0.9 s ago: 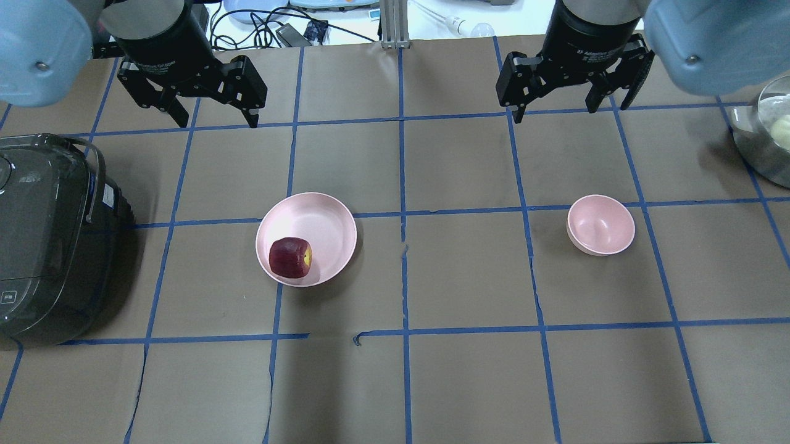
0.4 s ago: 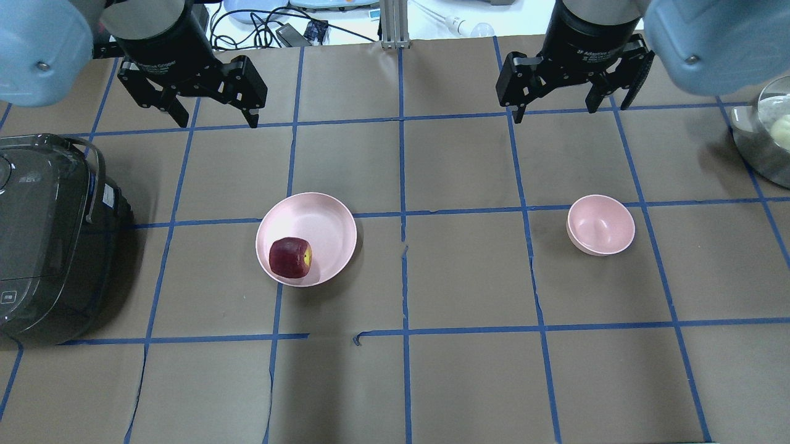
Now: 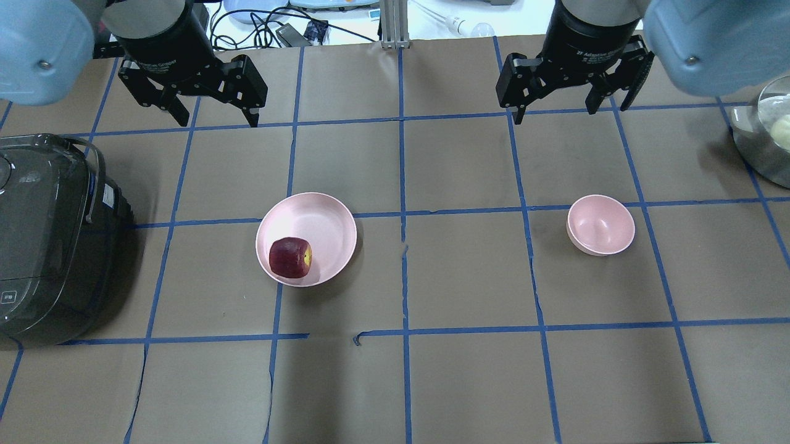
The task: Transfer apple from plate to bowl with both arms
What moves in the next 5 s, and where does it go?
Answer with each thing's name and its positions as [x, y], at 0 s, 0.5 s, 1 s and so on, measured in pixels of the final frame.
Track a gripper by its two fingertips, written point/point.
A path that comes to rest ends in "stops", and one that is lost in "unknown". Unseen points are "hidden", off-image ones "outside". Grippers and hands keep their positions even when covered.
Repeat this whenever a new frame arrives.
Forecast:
red apple: [290, 258] [290, 258] [290, 258] [290, 258] [290, 258] [290, 258] [290, 258] [290, 258] [290, 258] [290, 259] [318, 234]
small pink bowl: [600, 226] [600, 226] [600, 226] [600, 226] [600, 226] [600, 227] [600, 230] [557, 227] [483, 236] [464, 242] [464, 242]
robot's left gripper: [189, 122]/[253, 122] [189, 123]/[253, 124] [191, 126]/[254, 127] [192, 129]/[255, 129] [196, 142]/[258, 143] [212, 162]/[270, 163] [240, 210]/[291, 211] [253, 239]/[300, 240] [260, 251]/[306, 252] [278, 260]/[311, 260] [286, 230]/[319, 229]
robot's right gripper: [520, 117]/[588, 108] [520, 118]/[588, 109] [528, 118]/[596, 109] [582, 113]/[648, 109] [616, 150]/[673, 146] [616, 220]/[650, 218] [627, 234]/[633, 233] [582, 228]/[584, 228] [501, 244]/[503, 244] [489, 224]/[510, 228] [497, 156]/[555, 163]

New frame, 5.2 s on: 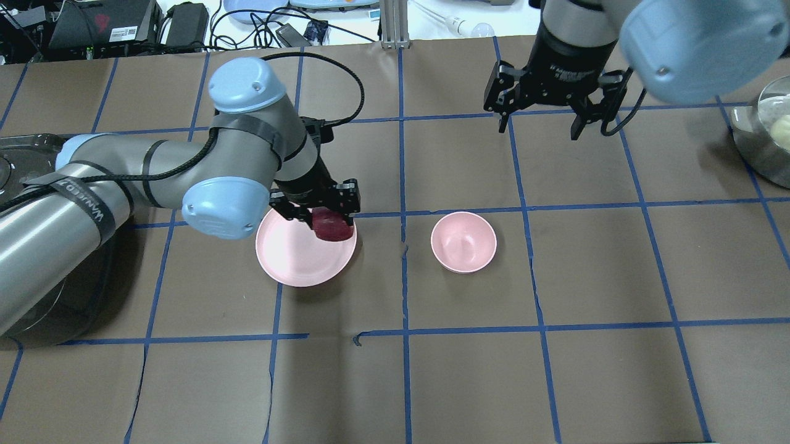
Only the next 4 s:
red apple: [331, 223] [416, 223] [455, 225] [466, 232] [456, 244] [463, 239] stops
robot's left gripper: [318, 225]/[352, 221] [399, 229]/[433, 219] [450, 226]/[483, 214] [449, 237]/[482, 226] [436, 250]/[468, 243] [424, 231]/[469, 220] [363, 184]/[412, 176] [222, 126]/[280, 124] [180, 104]/[245, 102]
robot's right gripper: [507, 123]/[573, 131] [523, 95]/[600, 104] [527, 97]/[605, 102] [527, 99]/[605, 101] [526, 97]/[603, 99] [523, 92]/[600, 93] stops

